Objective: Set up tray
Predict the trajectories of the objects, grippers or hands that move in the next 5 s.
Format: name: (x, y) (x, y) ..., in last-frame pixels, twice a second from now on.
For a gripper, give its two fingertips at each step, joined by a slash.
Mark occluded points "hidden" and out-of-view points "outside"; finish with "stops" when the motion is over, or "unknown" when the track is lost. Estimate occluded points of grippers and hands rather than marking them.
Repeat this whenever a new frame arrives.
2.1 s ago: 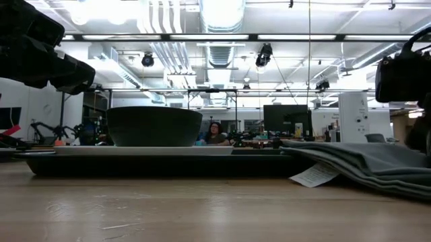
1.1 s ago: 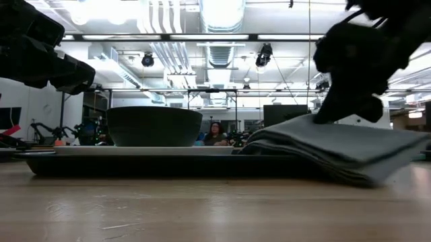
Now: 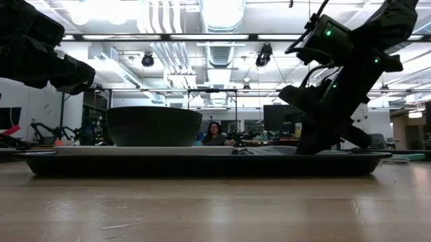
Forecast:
grey folded cloth napkin: (295, 156) (299, 155) (300, 154) (300, 155) (299, 155) (299, 155) (299, 155) (299, 155) (299, 155) (289, 155) (286, 155)
robot's right gripper: (299, 160)/(299, 160) (305, 156)/(305, 156) (303, 152)/(303, 152) (304, 153)/(304, 153) (300, 152)/(308, 157) (305, 144)/(315, 149) (277, 105)/(283, 111) (296, 125)/(303, 127) (299, 138)/(304, 139) (296, 155)/(300, 154) (302, 123)/(309, 123)

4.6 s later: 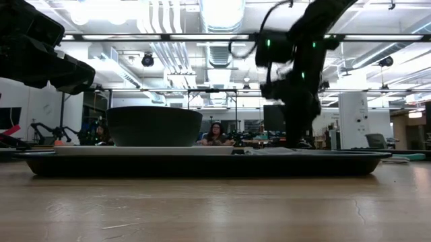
black tray: (203, 164) (203, 164) (203, 164) (203, 164) (203, 164) (203, 164) (203, 164) (203, 164) (193, 165) stops
dark green bowl: (154, 126) (154, 126) (154, 126) (154, 126) (154, 126) (154, 126) (154, 126) (154, 126) (145, 126) stops
white plate: (143, 153) (143, 153) (143, 153) (143, 153) (143, 153) (143, 153) (143, 153) (143, 153) (133, 153) stops
grey-handled fork: hidden hidden hidden hidden hidden hidden hidden hidden hidden (342, 153) (340, 136)
robot's right gripper: (290, 145)/(294, 144) (305, 119)/(313, 120) (294, 107)/(301, 110) (326, 115)/(333, 117) (335, 126)/(342, 126) (341, 146)/(348, 146) (354, 161)/(361, 161) (359, 164)/(361, 164) (360, 163)/(361, 163) (354, 155)/(355, 155) (351, 139)/(352, 139)

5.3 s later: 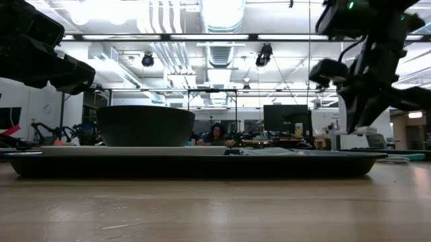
grey-handled fork: (349, 132) (317, 121) (283, 142) (276, 147) (278, 150) stops
robot's right gripper: (353, 134)/(355, 135) (321, 124)/(323, 124) (287, 144)/(289, 144) (278, 150)/(280, 150) (280, 153)/(282, 153) (282, 166)/(284, 166) (280, 160)/(283, 161) (277, 160)/(289, 162) (270, 156)/(292, 161) (267, 151)/(288, 156) (261, 124)/(277, 131)

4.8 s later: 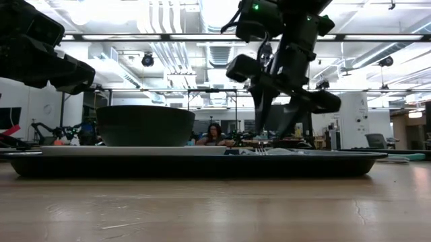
robot's right gripper: (260, 134)/(278, 140) (288, 125)/(302, 128) (297, 119)/(308, 121) (323, 127)/(333, 128) (345, 126)/(354, 127) (347, 127)/(356, 129) (353, 132)/(361, 134) (357, 133)/(366, 135) (362, 142)/(372, 143) (363, 150)/(373, 150) (366, 155)/(376, 155)

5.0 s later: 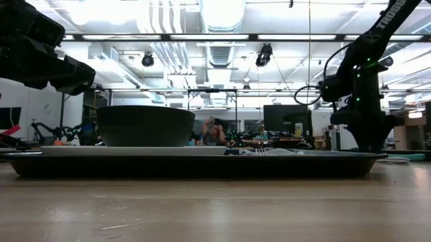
teal-handled spoon: (385, 157) (385, 157) (383, 157) (377, 152) (371, 142) (366, 131) (361, 119) (332, 120) (297, 123) (266, 131) (260, 150)
robot's right gripper: (366, 155)/(376, 155) (372, 161)/(379, 161) (375, 161)/(376, 161) (369, 155)/(370, 155) (352, 133)/(353, 133) (356, 122)/(357, 122) (353, 120)/(354, 120) (340, 120)/(341, 120) (291, 125)/(293, 126) (257, 131)/(259, 132) (252, 153)/(254, 153)

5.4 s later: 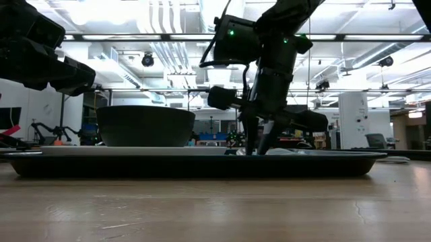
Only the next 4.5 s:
robot's right gripper: (254, 167)/(257, 168) (251, 161)/(260, 163) (239, 154)/(257, 158) (244, 137)/(257, 139) (252, 141)/(264, 143) (257, 148)/(267, 149) (255, 147)/(265, 149) (258, 149)/(268, 150) (262, 157)/(272, 158) (269, 174)/(276, 174)

